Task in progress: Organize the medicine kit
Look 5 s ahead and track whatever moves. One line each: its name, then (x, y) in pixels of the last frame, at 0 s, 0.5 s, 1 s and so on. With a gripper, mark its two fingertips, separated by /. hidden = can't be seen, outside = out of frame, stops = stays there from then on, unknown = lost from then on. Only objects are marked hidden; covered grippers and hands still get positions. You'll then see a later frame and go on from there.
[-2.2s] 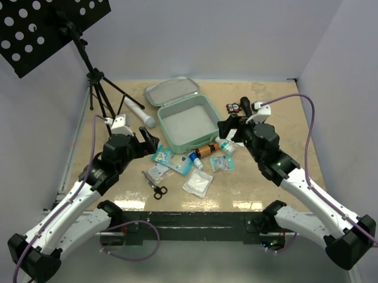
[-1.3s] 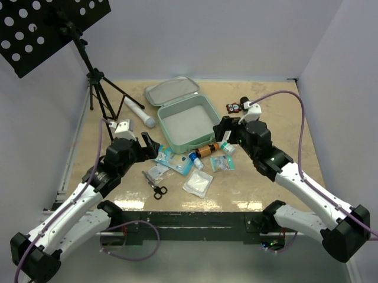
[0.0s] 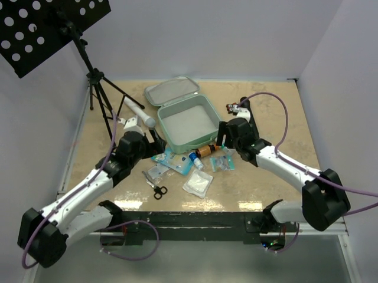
mint green medicine case: (184, 115) (184, 115) (185, 115) (189, 115) (193, 117) (196, 118) (198, 118) (198, 115) stops
brown bottle with orange cap: (207, 150) (207, 150) (207, 151) (208, 153) (210, 159) (211, 164) stops
white bottle with green label: (226, 146) (226, 146) (226, 147) (227, 149) (228, 152) (230, 156) stops
small teal-edged zip bag: (222, 163) (222, 163) (222, 163) (223, 164) (225, 168) (228, 171) stops
robot's left gripper: (148, 146)/(165, 142) (156, 135)/(174, 131) (162, 128)/(170, 128) (166, 127)/(169, 127) (168, 122)/(170, 122) (169, 123)/(170, 123) (167, 123)/(169, 123) (170, 119)/(171, 118) (152, 113)/(171, 110) (154, 137)/(171, 133) (170, 145)/(188, 144)
robot's right gripper: (219, 138)/(236, 139) (217, 131)/(235, 132) (217, 128)/(235, 129) (217, 128)/(235, 130) (218, 130)/(236, 131) (216, 133)/(234, 134) (214, 140)/(232, 140) (215, 140)/(232, 141) (215, 144)/(233, 147) (214, 148)/(230, 151) (210, 161)/(225, 165)

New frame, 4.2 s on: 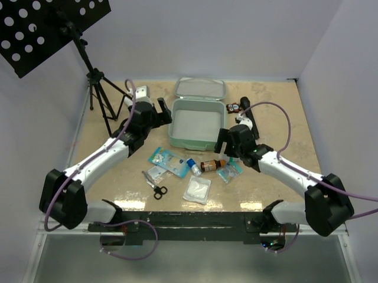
robot's left gripper: (150, 116)/(169, 112) (163, 141)/(180, 138) (165, 146)/(183, 145) (152, 139)/(169, 135) (154, 140)/(171, 137) (160, 146)/(175, 144) (170, 154)/(184, 155) (181, 158)/(192, 160) (192, 151)/(202, 154) (195, 157)/(205, 159) (193, 162)/(203, 165)
robot's right gripper: (216, 146)/(234, 150) (209, 156)/(224, 159) (209, 160)/(225, 164) (208, 149)/(225, 153) (209, 140)/(227, 144) (214, 143)/(231, 147) (214, 155)/(230, 160) (215, 163)/(229, 168) (215, 161)/(226, 165) (215, 157)/(226, 162) (211, 160)/(221, 163)

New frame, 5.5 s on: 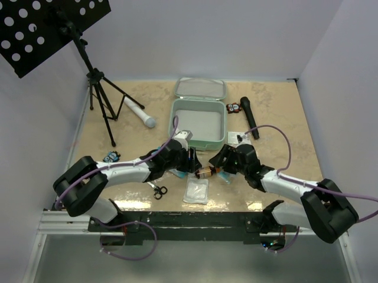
brown bottle with orange cap: (207, 172) (206, 171) (205, 169) (204, 168) (204, 169) (204, 169) (204, 170) (204, 164) (206, 145) (207, 120) (211, 120)
robot's left gripper: (192, 163)/(201, 165) (191, 158)/(201, 160) (189, 166)/(197, 169) (191, 168)/(199, 171) (191, 168)/(199, 171) (191, 168)/(199, 171) (191, 169)/(199, 172) (191, 168)/(199, 171) (185, 151)/(194, 154) (172, 145)/(182, 146) (171, 147)/(181, 150)
robot's right gripper: (210, 160)/(220, 164) (214, 163)/(224, 167) (210, 166)/(220, 170) (210, 162)/(219, 166) (208, 159)/(217, 163) (207, 161)/(214, 164) (207, 161)/(211, 163) (208, 158)/(213, 160) (214, 136)/(220, 137) (211, 108)/(218, 108) (214, 111)/(220, 110)

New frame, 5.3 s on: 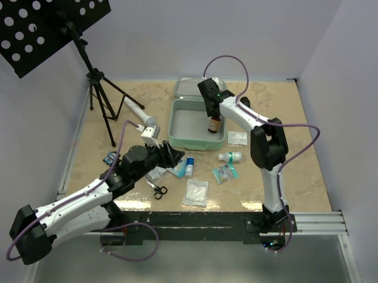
white bottle with green label: (230, 157) (230, 157) (230, 157) (230, 157) (230, 157) (230, 157) (230, 157) (230, 157) (230, 157) (229, 162) (228, 164)
robot's left gripper: (174, 150)/(184, 152) (174, 151)/(184, 153) (174, 152)/(185, 154) (177, 154)/(187, 157) (177, 155)/(187, 158) (177, 155)/(187, 157) (177, 155)/(187, 157) (180, 159)/(189, 161) (183, 164)/(191, 165) (185, 167)/(193, 168) (185, 167)/(193, 168)
robot's right gripper: (215, 113)/(221, 111) (214, 113)/(223, 111) (211, 111)/(216, 110) (203, 127)/(204, 127) (211, 125)/(212, 125) (209, 121)/(214, 120) (216, 119)/(227, 119) (234, 138)/(240, 140) (232, 147)/(237, 149) (223, 154)/(230, 156) (216, 155)/(229, 157)

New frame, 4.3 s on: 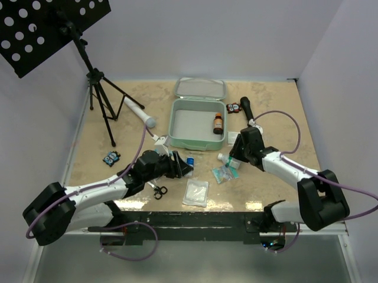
robot's left gripper: (184, 167)/(192, 168) (185, 167)/(193, 168) (185, 167)/(193, 168) (184, 167)/(192, 168) (184, 167)/(192, 168) (184, 167)/(192, 168) (199, 174)/(205, 176) (214, 173)/(218, 175) (220, 167)/(223, 168) (218, 169)/(220, 170) (220, 166)/(222, 167)
robot's right gripper: (230, 153)/(236, 155) (221, 154)/(232, 157) (217, 158)/(231, 160) (213, 158)/(226, 157) (213, 160)/(226, 157) (214, 154)/(229, 154) (236, 149)/(240, 151) (233, 155)/(237, 156) (229, 158)/(233, 160) stops

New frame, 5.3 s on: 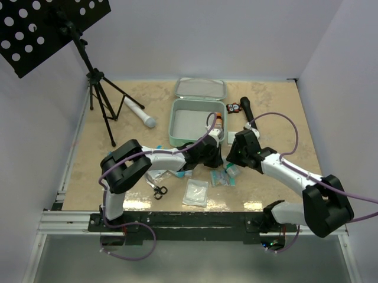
white bottle with green label: (230, 169) (229, 170) (232, 171) (233, 171) (234, 171) (232, 164) (227, 148) (216, 134) (207, 123) (207, 121) (207, 119)
robot's left gripper: (220, 162)/(222, 162) (216, 159)/(218, 160) (208, 156)/(211, 157) (197, 158)/(200, 158) (196, 159)/(199, 160) (195, 157)/(198, 158) (190, 154)/(193, 155) (184, 151)/(187, 152) (177, 152)/(180, 152) (176, 154)/(179, 154) (177, 156)/(181, 156)
robot's right gripper: (227, 158)/(233, 160) (223, 157)/(233, 160) (219, 158)/(233, 161) (222, 159)/(234, 160) (227, 161)/(233, 161) (225, 156)/(231, 156) (223, 139)/(230, 139) (209, 118)/(215, 119) (203, 112)/(208, 113) (202, 108)/(208, 109) (205, 107)/(211, 108)

